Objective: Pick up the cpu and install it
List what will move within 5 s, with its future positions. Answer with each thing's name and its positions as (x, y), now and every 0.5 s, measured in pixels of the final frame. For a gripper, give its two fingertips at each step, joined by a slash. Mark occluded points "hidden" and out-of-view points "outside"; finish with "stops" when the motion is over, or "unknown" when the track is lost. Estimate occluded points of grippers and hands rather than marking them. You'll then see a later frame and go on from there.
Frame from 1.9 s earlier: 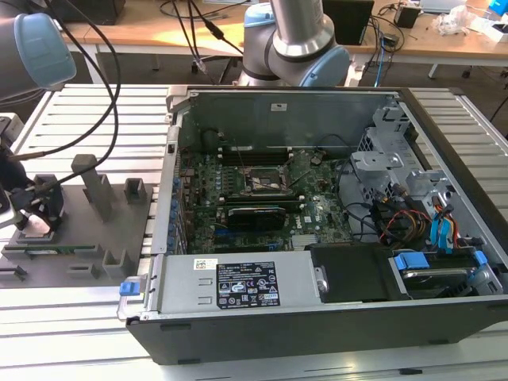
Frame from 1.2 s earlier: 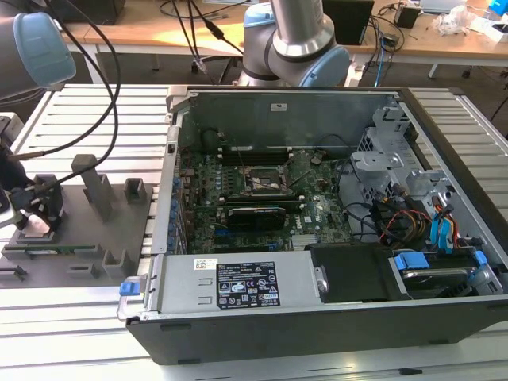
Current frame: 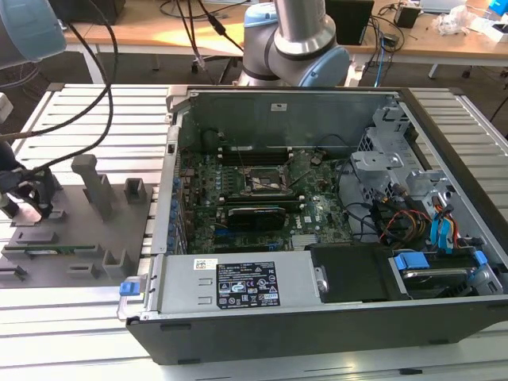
square silver CPU: (27, 214) (20, 206) (13, 197) (6, 189) (1, 182) (0, 177) hidden hidden hidden hidden hidden
gripper: (47, 214)/(19, 215) (41, 206)/(12, 207) (35, 198)/(5, 199) (29, 189)/outside (24, 182)/outside (18, 174)/outside (13, 167)/outside (5, 156)/outside outside outside outside

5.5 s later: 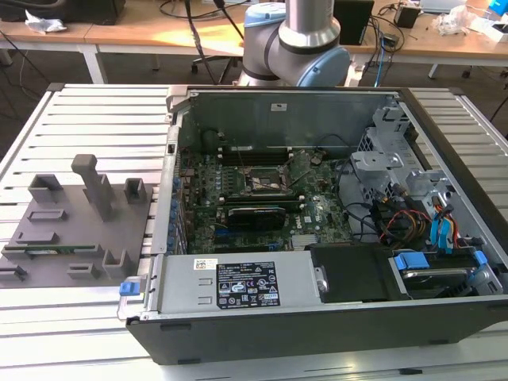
square silver CPU: hidden hidden hidden hidden hidden hidden hidden (1, 116) (6, 116) (12, 115) (17, 115)
gripper: outside outside outside outside (0, 119)/outside (8, 119)/outside (15, 119)/outside (23, 119)/outside (29, 119)/outside (37, 119)/outside (46, 119)/(8, 119)

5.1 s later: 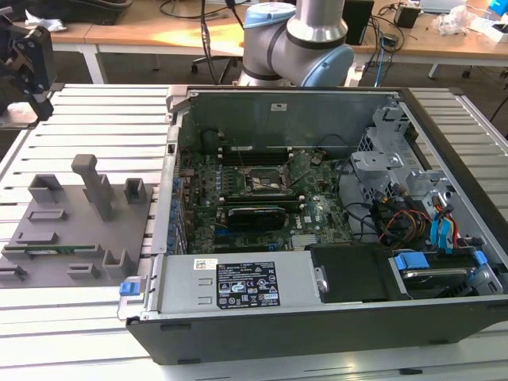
square silver CPU: (18, 115) (31, 115) (44, 115) (60, 115) (74, 115) (97, 115) (121, 115) (145, 115) (164, 115) (185, 115) (209, 115)
gripper: (48, 119)/(10, 119) (59, 119)/(21, 119) (69, 119)/(31, 119) (87, 119)/(49, 119) (101, 119)/(63, 119) (125, 119)/(88, 119) (146, 119)/(109, 119) (166, 119)/(129, 119) (187, 119)/(151, 119) (209, 119)/(173, 119) (230, 119)/(195, 119)

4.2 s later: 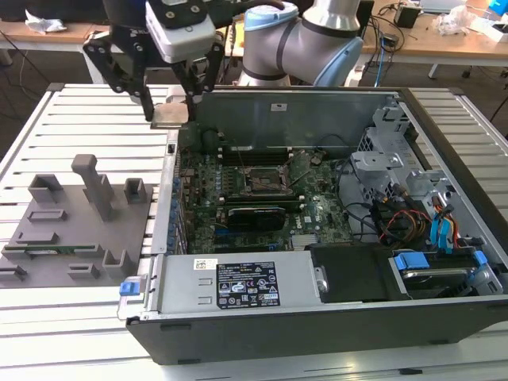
square silver CPU: (170, 115) (194, 115) (218, 115) (231, 116) (236, 118) (240, 124) (244, 131) (249, 137) (256, 143) (260, 147) (262, 149)
gripper: (195, 119)/(160, 119) (218, 119)/(182, 119) (242, 119)/(207, 119) (252, 119)/(217, 119) (253, 121)/(218, 121) (256, 127)/(222, 127) (261, 135)/(228, 135) (265, 141)/(233, 141) (271, 146)/(239, 146) (278, 152)/(247, 153) (283, 157)/(253, 158)

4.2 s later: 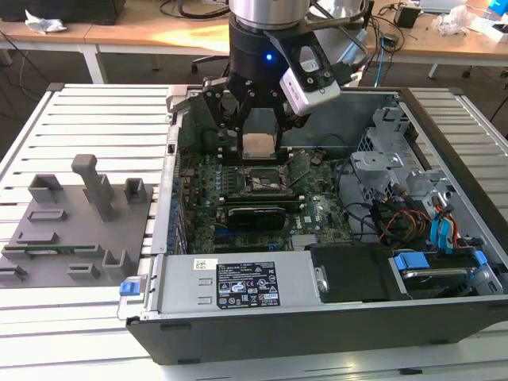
square silver CPU: (259, 145) (261, 147) (263, 150) (265, 152) (267, 154) stops
gripper: (274, 149)/(243, 149) (281, 155)/(250, 155) (283, 158)/(253, 159) (281, 158)/(252, 158) (280, 157)/(252, 157) (280, 160)/(252, 160) (279, 161)/(252, 162) (278, 161)/(252, 161) stops

